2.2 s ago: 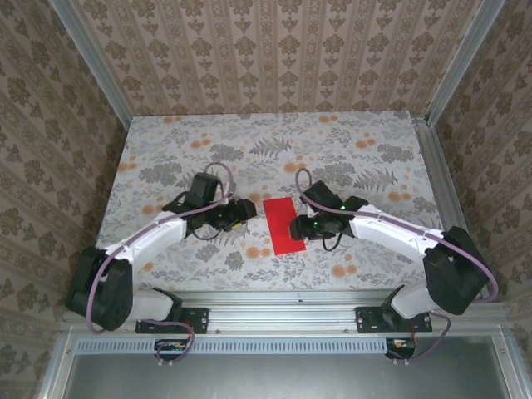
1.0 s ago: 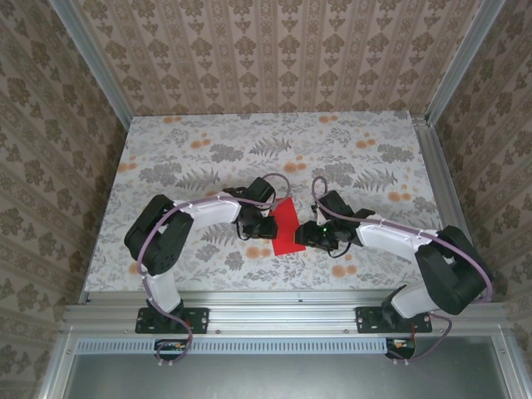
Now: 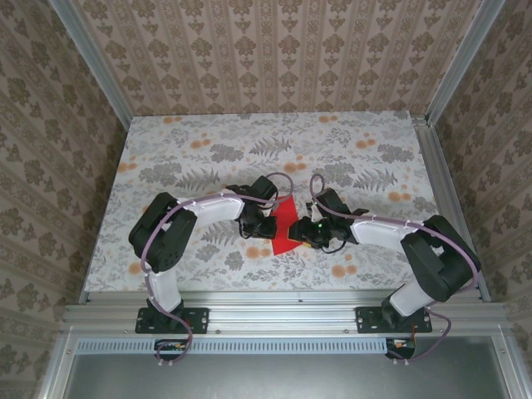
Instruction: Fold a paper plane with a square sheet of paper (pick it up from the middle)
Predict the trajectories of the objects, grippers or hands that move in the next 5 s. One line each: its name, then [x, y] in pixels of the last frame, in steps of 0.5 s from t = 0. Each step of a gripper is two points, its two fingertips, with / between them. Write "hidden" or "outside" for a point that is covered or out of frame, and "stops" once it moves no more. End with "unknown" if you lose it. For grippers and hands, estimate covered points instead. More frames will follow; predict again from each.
robot's left gripper: [268, 237]/[271, 238] [269, 237]/[272, 237] [269, 220]/[272, 220] [268, 221]/[270, 221] [270, 221]/[272, 221] stops
robot's right gripper: [288, 238]/[298, 242] [293, 238]/[294, 239] [292, 239]/[293, 240] [292, 238]/[293, 238] [286, 232]/[286, 233] stops

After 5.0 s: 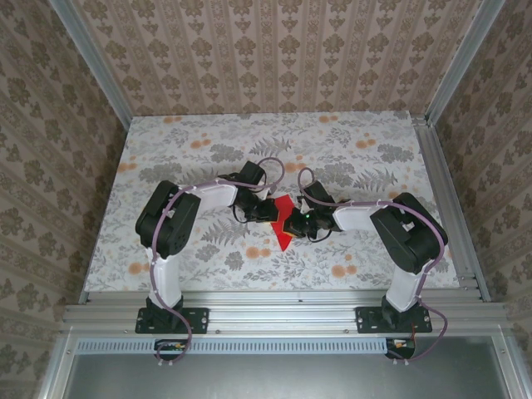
robot's right gripper: [284, 231]/[285, 231] [283, 230]/[286, 232] [280, 227]/[287, 231] [278, 225]/[288, 230] [285, 229]/[288, 231] [286, 230]/[287, 231] [286, 230]/[286, 230] [286, 230]/[286, 230] [291, 229]/[293, 230] [293, 219]/[294, 221] [294, 217]/[295, 218]

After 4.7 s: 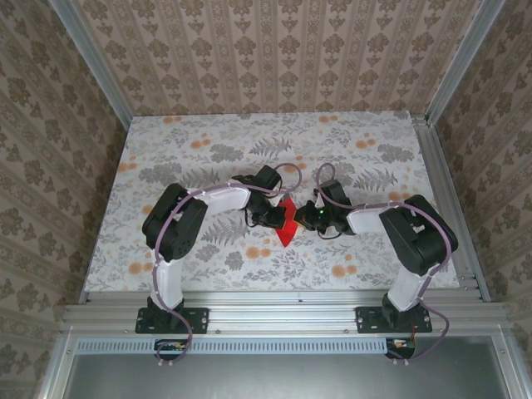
robot's right gripper: [294, 219]/[295, 220] [295, 217]/[297, 218] [296, 212]/[298, 213] [288, 233]/[289, 233] [285, 239]/[286, 239] [282, 242]/[283, 242] [283, 248]/[283, 249] [283, 249]/[284, 249] [279, 248]/[279, 248] [279, 249]/[280, 250] [281, 257]/[282, 257]

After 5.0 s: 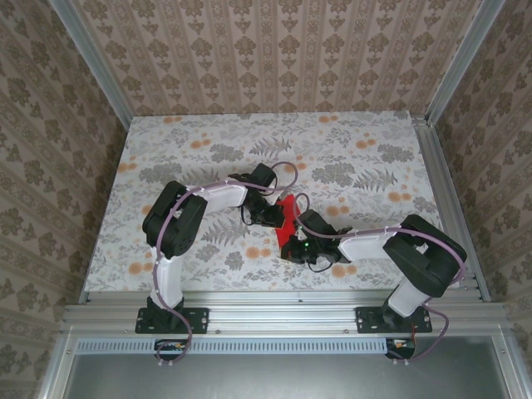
robot's left gripper: [279, 228]/[280, 228] [279, 228]/[280, 228] [279, 228]/[280, 228] [279, 228]/[280, 228] [278, 227]/[280, 227] [279, 217]/[284, 218] [272, 216]/[280, 217] [275, 218]/[281, 218] [275, 221]/[278, 221] stops
robot's right gripper: [281, 257]/[282, 257] [285, 244]/[285, 245] [277, 248]/[277, 248] [282, 255]/[283, 255] [292, 240]/[293, 241] [294, 229]/[297, 231] [287, 219]/[291, 222] [287, 220]/[291, 223] [291, 217]/[296, 220] stops

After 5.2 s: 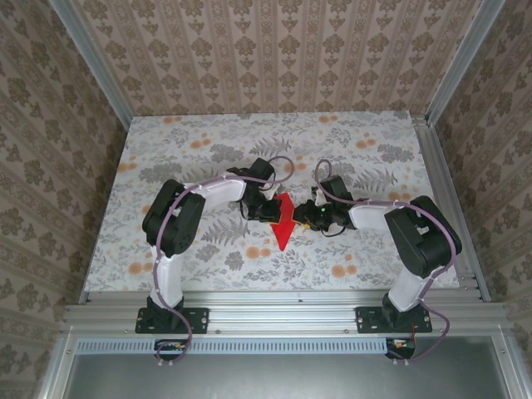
robot's left gripper: [276, 222]/[277, 222] [275, 223]/[275, 223] [276, 223]/[276, 223] [280, 219]/[280, 219] [291, 218]/[291, 218] [298, 217]/[298, 217] [301, 218]/[301, 218] [303, 217]/[303, 217] [300, 215]/[302, 215] [289, 211]/[295, 209] [294, 226]/[296, 225]
robot's right gripper: [292, 218]/[298, 222] [291, 219]/[298, 223] [290, 219]/[296, 223] [292, 222]/[298, 225] [292, 232]/[299, 235] [292, 234]/[299, 237] [292, 236]/[299, 239] [295, 235]/[300, 237] [299, 236]/[300, 236] [304, 238]/[305, 238] [305, 238]/[306, 238]

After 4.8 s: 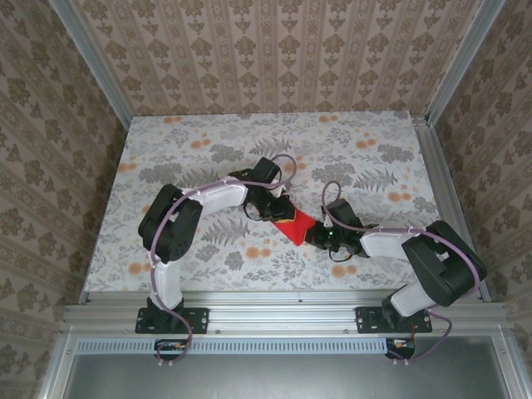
robot's left gripper: [291, 220]/[293, 220] [297, 232]/[298, 232] [296, 236]/[298, 236] [297, 236]/[298, 236] [295, 233]/[297, 233] [285, 225]/[286, 225] [280, 224]/[281, 223] stops
robot's right gripper: [305, 238]/[306, 238] [305, 237]/[306, 237] [303, 228]/[306, 231] [305, 229]/[306, 229] [307, 231]/[308, 231] [307, 231]/[308, 231] [305, 229]/[306, 229] [301, 229]/[302, 229] [293, 230]/[294, 230] stops

